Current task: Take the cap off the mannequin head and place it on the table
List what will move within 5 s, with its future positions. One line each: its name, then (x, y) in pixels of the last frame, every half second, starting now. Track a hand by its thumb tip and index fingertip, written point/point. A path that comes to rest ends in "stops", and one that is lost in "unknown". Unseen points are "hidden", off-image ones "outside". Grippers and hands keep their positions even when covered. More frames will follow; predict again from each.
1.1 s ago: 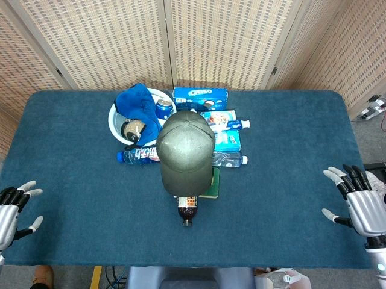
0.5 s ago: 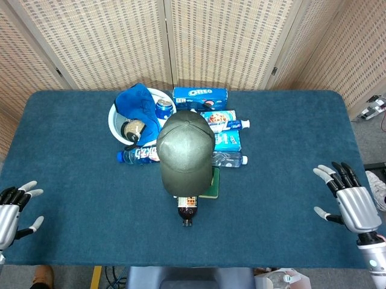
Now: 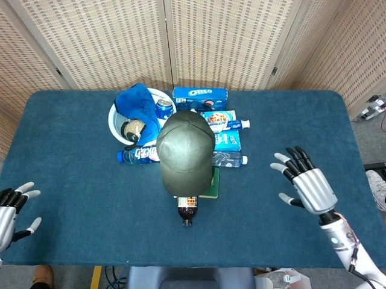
black baseball cap: (186, 153) (186, 153) (186, 153) (186, 153) (186, 153) (185, 150) (184, 146) (186, 146) (184, 142) (182, 128) (188, 104)
right robot hand: (280, 194)/(271, 165) (247, 192)/(232, 162) (230, 195)/(208, 166) (219, 195)/(195, 170) (206, 193)/(182, 172) (197, 188)/(175, 167) (195, 183)/(177, 165) (195, 181)/(187, 169) (196, 174)/(189, 161) (194, 157)/(187, 145) (203, 137)/(197, 122)

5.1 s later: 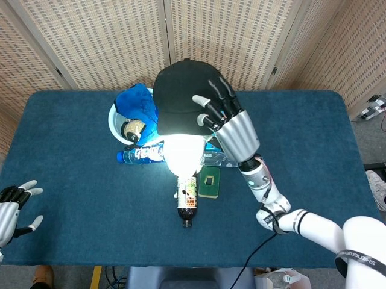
black baseball cap: (189, 99) (244, 108) (257, 122) (260, 132) (263, 143) (265, 151) (264, 149) (260, 146) stops
right robot hand: (204, 134)/(199, 117) (250, 142)/(250, 127) (261, 150)/(262, 137) (265, 158)/(266, 146) (268, 172)/(268, 160) (270, 184)/(270, 172) (269, 182)/(268, 169) (265, 180)/(263, 160) (272, 183)/(270, 149) (300, 190)/(300, 158) (314, 203)/(314, 171)

